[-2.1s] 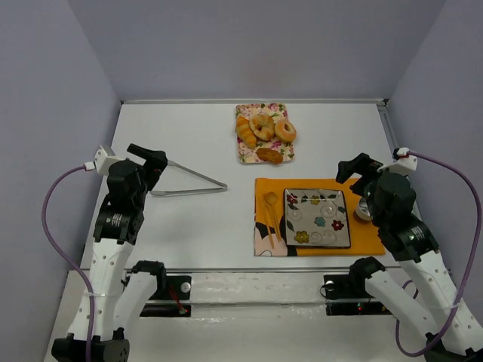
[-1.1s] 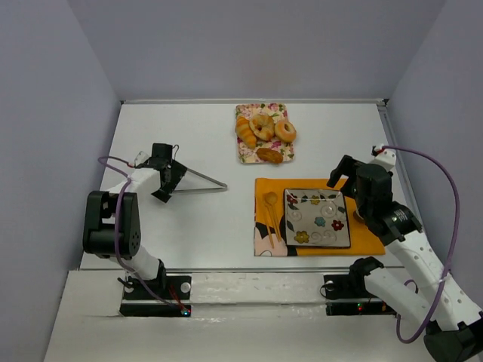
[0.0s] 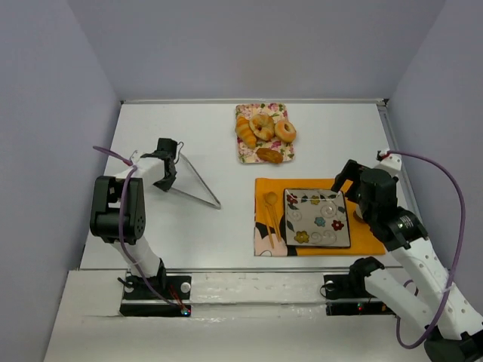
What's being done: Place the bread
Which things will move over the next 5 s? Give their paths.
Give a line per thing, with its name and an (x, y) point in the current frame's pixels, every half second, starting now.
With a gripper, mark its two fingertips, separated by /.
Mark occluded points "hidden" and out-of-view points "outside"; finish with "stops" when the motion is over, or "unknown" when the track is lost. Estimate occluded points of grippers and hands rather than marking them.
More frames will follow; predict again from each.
metal tongs: (190, 184) (211, 166) (226, 161) (229, 162) (230, 163) (230, 163) (234, 158) (255, 141) (288, 133) (298, 143) (297, 142)
robot's left gripper: (166, 187)/(166, 187) (191, 145)/(191, 145) (213, 138)/(213, 138) (220, 139)/(220, 139) (223, 137)/(223, 137) (223, 137)/(223, 137) (223, 138)/(228, 140) (203, 151)/(219, 146) (179, 160)/(200, 147) (184, 165)/(206, 153) (183, 166)/(205, 155)
robot's right gripper: (338, 175)/(365, 185) (289, 183)/(310, 177) (253, 208)/(256, 186) (237, 208)/(236, 185) (225, 206)/(220, 185) (223, 200)/(219, 189) (223, 196)/(221, 187) (252, 155)/(257, 151) (281, 149)/(293, 147) (290, 160)/(306, 153) (296, 156)/(313, 147)

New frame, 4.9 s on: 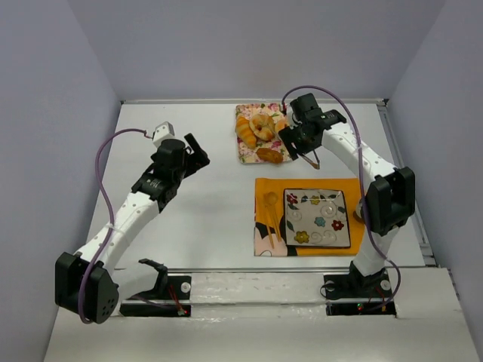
metal tongs: (297, 142) (297, 141) (296, 141) (295, 141) (303, 132) (314, 163) (320, 206) (320, 229) (313, 188) (324, 142) (326, 145)
smooth golden bagel: (285, 130) (285, 130) (285, 130) (287, 129) (294, 114) (305, 138) (311, 185) (308, 215) stops
robot's right gripper: (295, 156)/(313, 147) (297, 160)/(313, 150) (298, 159)/(314, 149) (300, 158)/(309, 152) (301, 149)/(308, 146) (313, 169)/(321, 167) (319, 237)/(328, 237) (310, 244)/(330, 243) (304, 200)/(318, 200) (316, 150)/(329, 152) (318, 153)/(340, 156)

